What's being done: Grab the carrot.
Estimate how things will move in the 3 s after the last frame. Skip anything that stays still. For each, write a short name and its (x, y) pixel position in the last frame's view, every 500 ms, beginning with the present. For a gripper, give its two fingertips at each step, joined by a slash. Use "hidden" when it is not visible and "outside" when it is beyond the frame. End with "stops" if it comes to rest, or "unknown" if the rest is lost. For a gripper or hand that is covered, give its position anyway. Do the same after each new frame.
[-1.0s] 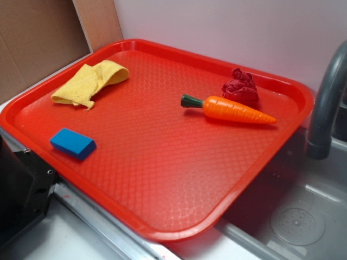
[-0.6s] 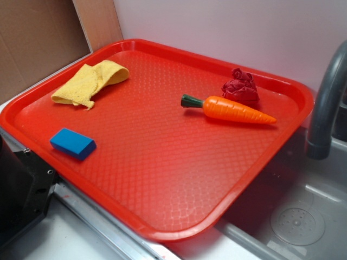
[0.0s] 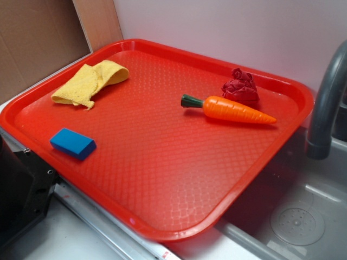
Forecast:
orange toy carrot: (228, 110) (228, 110) (228, 110) (228, 110) (228, 113) (226, 117) (226, 119)
robot's right gripper: outside (86, 21)/outside (140, 58)/(181, 34) (174, 93)/(212, 73) (193, 114)/(233, 97) (199, 125)/(236, 111) (205, 127)/(234, 118)

